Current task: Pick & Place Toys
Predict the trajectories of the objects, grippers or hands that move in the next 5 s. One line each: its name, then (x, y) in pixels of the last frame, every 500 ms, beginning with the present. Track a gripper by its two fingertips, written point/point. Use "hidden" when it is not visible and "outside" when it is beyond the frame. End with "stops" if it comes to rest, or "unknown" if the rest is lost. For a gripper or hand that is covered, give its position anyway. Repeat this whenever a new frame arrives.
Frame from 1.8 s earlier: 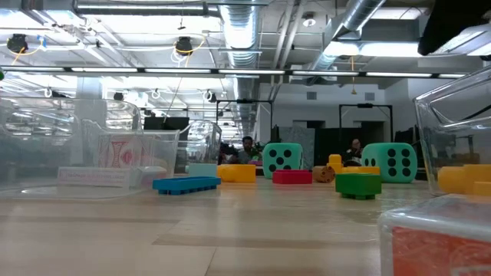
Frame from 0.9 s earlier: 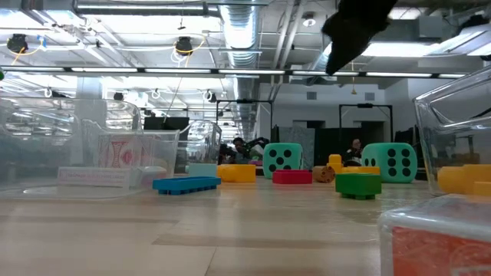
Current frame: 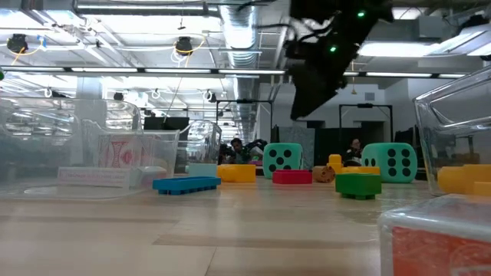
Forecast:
red toy block: (292, 176) (292, 176) (292, 176) (292, 176) (295, 175) (295, 170) (288, 148) (326, 121) (395, 93) (463, 64) hidden
robot's right gripper: (293, 117)/(302, 115) (288, 112)/(296, 120) (283, 156)/(286, 155) (291, 164)/(288, 159) (288, 191)/(286, 184) (289, 183)/(289, 181) (274, 167)/(272, 165) (288, 91)/(286, 93) (368, 80)/(365, 82) (449, 74)/(443, 78) outside

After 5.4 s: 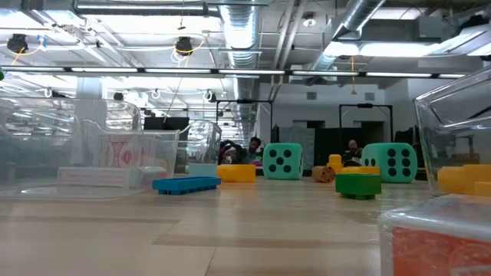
robot's right gripper: outside outside outside outside (458, 10)/(452, 16) (390, 15)/(387, 15) (335, 58)/(338, 53) (275, 79)/(279, 77) (286, 42)/(299, 46) (319, 47)/(341, 50) (321, 67)/(346, 67)

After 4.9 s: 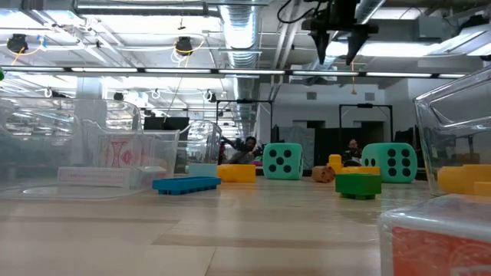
robot's right gripper: (321, 63)/(346, 63) (361, 100)/(386, 91) (382, 120)/(412, 121) (371, 136)/(402, 138) (374, 143)/(403, 141) (370, 132)/(401, 132) (367, 132)/(397, 138) (368, 127)/(399, 131) (376, 135)/(408, 136) (375, 136)/(407, 137) (374, 146)/(405, 150)

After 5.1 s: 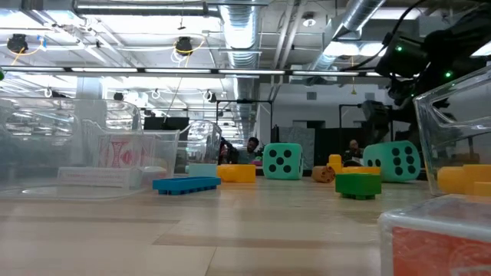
robot's right gripper: (374, 146)/(405, 150) (373, 135)/(403, 141) (376, 139)/(405, 141) (374, 143)/(404, 144) (371, 140)/(400, 143) (369, 140)/(398, 143) (370, 143)/(398, 145) (373, 149)/(401, 152) (369, 142)/(398, 149) (370, 138)/(398, 142) (367, 135)/(394, 139)

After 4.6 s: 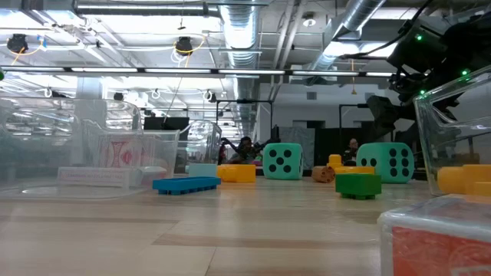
large teal die: (385, 163) (385, 163) (379, 163) (378, 163) stops
robot's right gripper: (370, 138)/(398, 142) (367, 136)/(394, 141) (359, 140)/(388, 140) (359, 137)/(391, 137) (358, 138)/(391, 140) (359, 143)/(392, 144) (359, 145)/(393, 146) (361, 138)/(396, 142) (361, 133)/(396, 137) (355, 133)/(389, 138) (355, 148)/(389, 153)

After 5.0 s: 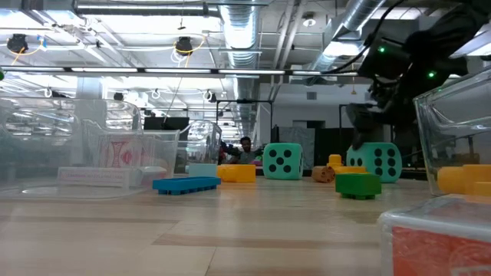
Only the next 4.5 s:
large teal die: (374, 163) (375, 163) (357, 126) (326, 90) (277, 55) (211, 76) (176, 91) (176, 100) (175, 103) (173, 107)
small wooden die: (323, 174) (323, 174) (298, 174) (275, 173) (255, 173) stops
yellow toy block: (348, 175) (348, 175) (331, 175) (321, 175) stops
robot's left gripper: outside outside outside outside outside outside outside (144, 42)/(169, 33) (175, 66)/(176, 66) (183, 65)/(183, 65)
robot's right gripper: (355, 148)/(389, 153) (358, 152)/(392, 156) (353, 140)/(381, 146) (335, 43)/(346, 72) (276, 35)/(288, 61) (210, 55)/(220, 77) (178, 76)/(187, 89) (174, 86)/(184, 97) stops

